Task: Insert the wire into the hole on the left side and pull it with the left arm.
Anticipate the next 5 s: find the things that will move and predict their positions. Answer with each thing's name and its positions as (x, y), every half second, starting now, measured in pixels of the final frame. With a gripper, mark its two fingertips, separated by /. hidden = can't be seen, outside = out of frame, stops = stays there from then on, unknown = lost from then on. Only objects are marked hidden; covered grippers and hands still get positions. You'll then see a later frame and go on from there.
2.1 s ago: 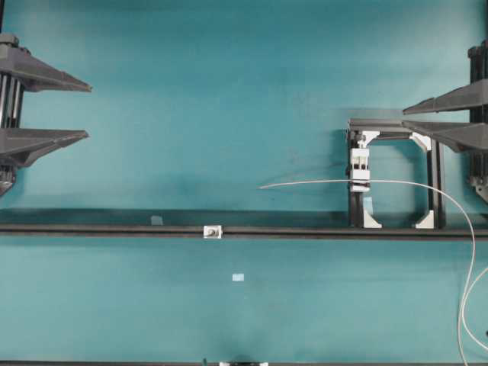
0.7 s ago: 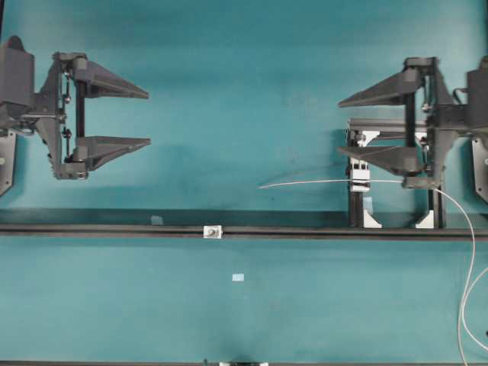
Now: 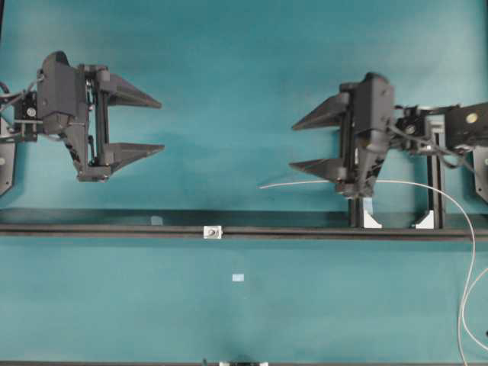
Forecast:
thin white wire: (438, 191) (438, 191) (438, 191) (438, 191) (438, 191) (438, 191) (438, 191) (438, 191) (437, 191) (433, 189) (428, 185)
robot's left gripper: (161, 105)/(163, 152) (161, 106)/(163, 152) (161, 105)/(164, 152) (161, 102)/(164, 148) (161, 101)/(164, 147) (161, 101)/(164, 147) (161, 101)/(164, 147) (161, 101)/(164, 147) (161, 101)/(164, 147) (162, 99)/(165, 146) (154, 87)/(157, 136)
robot's right gripper: (298, 168)/(303, 125) (293, 188)/(297, 147) (299, 191)/(301, 156) (300, 194)/(302, 160) (297, 195)/(299, 162) (297, 187)/(299, 169) (298, 184)/(299, 170) (296, 176)/(296, 175) (295, 176)/(295, 175) (304, 163)/(304, 162) (311, 150)/(311, 149)

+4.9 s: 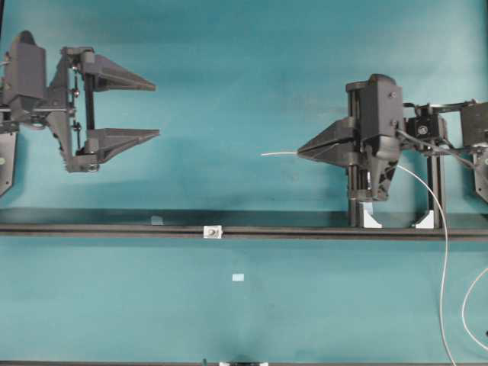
thin white wire: (427, 185) (430, 185) (436, 199) (431, 216) (426, 223) (418, 217) (417, 216) stops
robot's left gripper: (156, 88)/(160, 137) (148, 107)/(148, 155) (146, 135)/(141, 183) (157, 166)/(148, 213) (166, 197)/(153, 243) (171, 205)/(159, 249) (174, 207)/(161, 251) (174, 208)/(161, 252) (177, 211)/(166, 251) stops
robot's right gripper: (309, 151)/(309, 150) (318, 156)/(318, 155) (314, 187)/(314, 186) (300, 214)/(300, 213) (290, 232)/(290, 231) (279, 240)/(279, 239) (280, 242)/(280, 241) (283, 241)/(283, 239) (285, 236)/(285, 235) stops

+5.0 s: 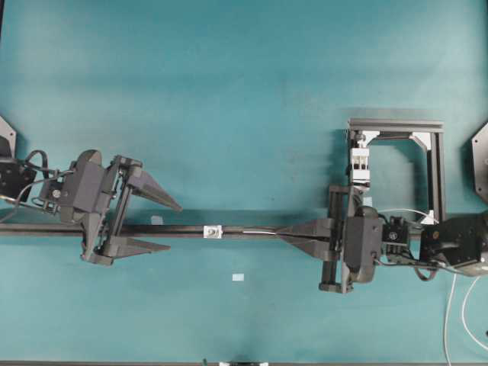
thin white wire: (419, 213) (416, 216) (410, 218) (406, 220) (404, 220) (400, 221) (395, 224) (386, 230) (378, 233) stops
robot's left gripper: (178, 210)/(166, 250) (178, 208)/(167, 248) (179, 207)/(168, 247) (179, 207)/(168, 247) (179, 207)/(169, 247) (180, 207)/(169, 247) (180, 207)/(169, 247) (181, 207)/(170, 247) (183, 209)/(173, 248) (183, 209)/(173, 248) (189, 212)/(179, 251)
robot's right gripper: (285, 236)/(285, 235) (278, 236)/(278, 235) (269, 236)/(269, 235) (263, 235)/(263, 234) (262, 233)/(262, 232) (257, 234)/(257, 233) (250, 234)/(250, 233) (241, 234)/(241, 233) (234, 233)/(235, 232) (230, 234)/(230, 233) (230, 234)/(230, 233)

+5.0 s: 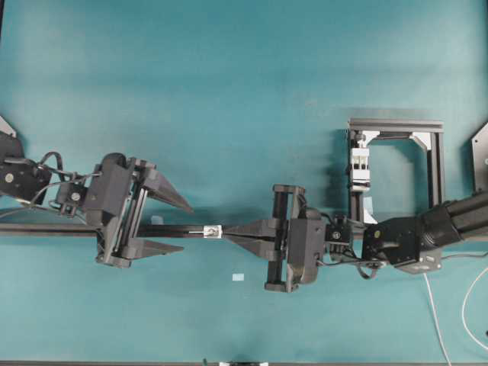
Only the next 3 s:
thin white wire: (375, 234) (375, 234) (375, 234) (375, 234) (375, 234) (367, 235) (342, 236)
robot's left gripper: (189, 213)/(180, 251) (194, 212)/(186, 251) (202, 212)/(196, 246) (198, 224)/(198, 224) (198, 224)/(198, 224) (193, 226)/(193, 226) (159, 226)/(159, 226)
robot's right gripper: (230, 234)/(230, 233) (230, 234)/(230, 233) (230, 234)/(230, 233) (229, 235)/(229, 234) (230, 235)/(230, 234) (229, 256)/(236, 208) (231, 255)/(238, 207)

